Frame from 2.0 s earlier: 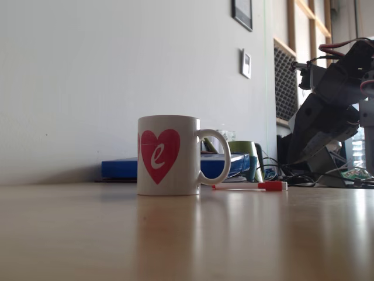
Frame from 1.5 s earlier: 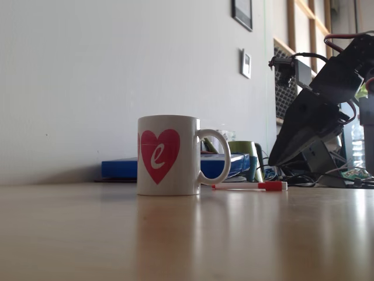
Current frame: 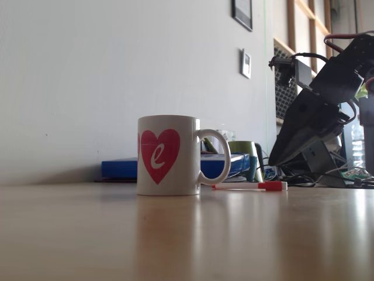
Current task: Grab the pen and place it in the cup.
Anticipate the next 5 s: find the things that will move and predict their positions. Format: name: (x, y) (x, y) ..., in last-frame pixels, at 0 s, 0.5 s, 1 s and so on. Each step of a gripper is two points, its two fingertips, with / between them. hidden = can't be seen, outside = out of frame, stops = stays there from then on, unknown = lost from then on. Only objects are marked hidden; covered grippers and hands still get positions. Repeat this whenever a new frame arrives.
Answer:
gripper: (266, 161)/(266, 161) (266, 161)/(266, 161) (271, 161)/(244, 154) (269, 145)/(217, 137) (250, 146)/(199, 140) (240, 158)/(182, 149) (240, 175)/(183, 171) (236, 178)/(203, 188) (247, 190)/(218, 194) (241, 196)/(222, 201) (234, 196)/(223, 200)

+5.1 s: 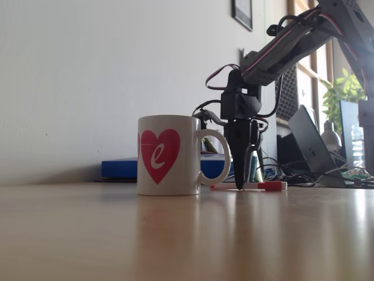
white pen with red cap: (249, 186) (248, 187) (237, 152) (219, 108) (201, 64) (195, 48) (181, 39) (171, 46) (167, 69) (168, 100) (170, 131)
gripper: (233, 196)/(227, 198) (233, 195)/(232, 196) (226, 159)/(224, 160) (218, 99)/(216, 100) (198, 59)/(195, 60) (194, 41)/(192, 40) (183, 34)/(181, 34) (173, 35)/(171, 35) (164, 58)/(162, 58) (170, 58)/(167, 58) (169, 62)/(149, 62)

